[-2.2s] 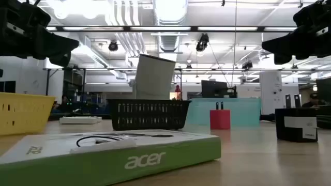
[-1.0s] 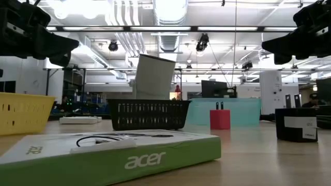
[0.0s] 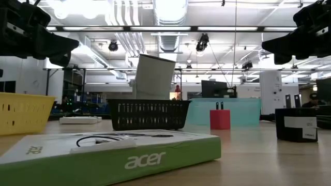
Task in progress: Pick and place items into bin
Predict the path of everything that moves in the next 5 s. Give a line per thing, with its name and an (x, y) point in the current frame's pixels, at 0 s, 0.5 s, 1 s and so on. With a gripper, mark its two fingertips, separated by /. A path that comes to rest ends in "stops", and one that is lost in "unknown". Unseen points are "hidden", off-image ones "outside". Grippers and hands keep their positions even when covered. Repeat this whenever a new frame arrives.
robot's left gripper: (75, 47)/(75, 47) (75, 47)/(75, 47) (75, 47)/(75, 47) (75, 47)/(75, 47) (75, 47)/(75, 47) (75, 47)/(75, 47) (75, 47)/(75, 47) (75, 47)/(75, 47) (75, 47)/(75, 47) (76, 45)/(76, 45) (76, 23)/(76, 23)
robot's right gripper: (261, 46)/(261, 46) (261, 46)/(261, 46) (261, 46)/(261, 46) (261, 46)/(261, 46) (261, 46)/(261, 46) (261, 46)/(261, 46) (261, 46)/(261, 46) (261, 46)/(261, 46) (261, 46)/(261, 46) (261, 46)/(261, 46) (263, 16)/(263, 16)

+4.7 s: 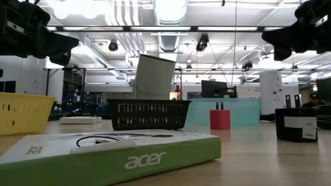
robot's left gripper: (76, 45)/(76, 45) (79, 23)/(79, 23) (88, 24)/(86, 21) (88, 19)/(85, 15) (91, 23)/(88, 20) stops
robot's right gripper: (261, 35)/(261, 35) (260, 20)/(260, 20) (258, 24)/(258, 27) (255, 9)/(256, 15) (242, 19)/(248, 21) (249, 31)/(255, 33) (250, 36)/(255, 41) (269, 66)/(279, 68) (271, 81)/(280, 80) (279, 91)/(288, 90) (259, 88)/(266, 88)

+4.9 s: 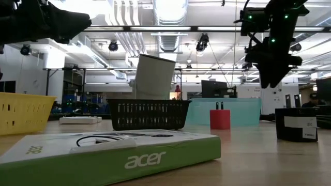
black cable bundle with red strap: (267, 117) (267, 117) (267, 117) (267, 117) (267, 117) (267, 117) (267, 117) (267, 117) (266, 116) (265, 115) (250, 103)
robot's right gripper: (263, 89)/(271, 89) (256, 91)/(264, 91) (267, 104)/(274, 103) (270, 111)/(278, 110) (272, 113)/(281, 111) (271, 114)/(282, 112) (275, 121)/(285, 120) (274, 121)/(282, 120) (280, 123)/(283, 123) (274, 118)/(275, 118) (264, 103)/(265, 103)

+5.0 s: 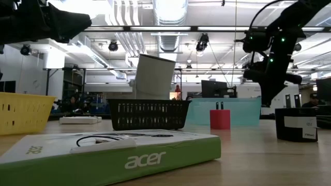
black cable bundle with red strap: (250, 103) (231, 85) (217, 75) (206, 67) (208, 72) (215, 82) (222, 96) (228, 109) (232, 117) stops
robot's right gripper: (264, 103)/(265, 103) (247, 87)/(247, 87) (227, 75)/(227, 75) (222, 72)/(222, 72) (225, 74)/(225, 74) (239, 84)/(239, 84) (244, 89)/(244, 90) (243, 89)/(244, 90) (238, 85)/(242, 88) (238, 85)/(242, 87) (254, 94)/(257, 94)

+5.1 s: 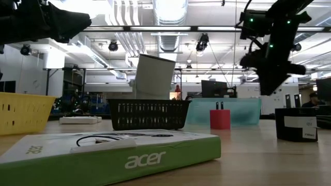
small grey cable bundle: hidden hidden hidden hidden hidden (278, 99) (224, 78) hidden hidden hidden hidden
robot's right gripper: (264, 96)/(267, 97) (280, 105)/(288, 105) (296, 119)/(308, 116) (299, 126)/(307, 123) (301, 123)/(302, 123) (279, 101)/(280, 101) (221, 80)/(222, 80) (212, 88)/(213, 88) (211, 78)/(216, 80) (264, 69)/(271, 74) (327, 78)/outside

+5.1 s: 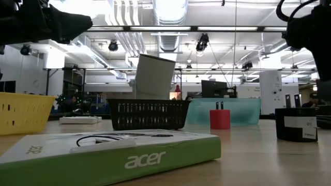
plain black cable bundle: (325, 122) (325, 122) (325, 122) (325, 122) (325, 122) (324, 121) (306, 113) (260, 91) (227, 78) (220, 87) (224, 112)
robot's right gripper: (330, 83)/outside outside outside outside outside outside (328, 128)/(329, 128) (261, 95)/(261, 96) (221, 80)/(221, 80) (221, 92)/(222, 92) (206, 83)/(211, 86)

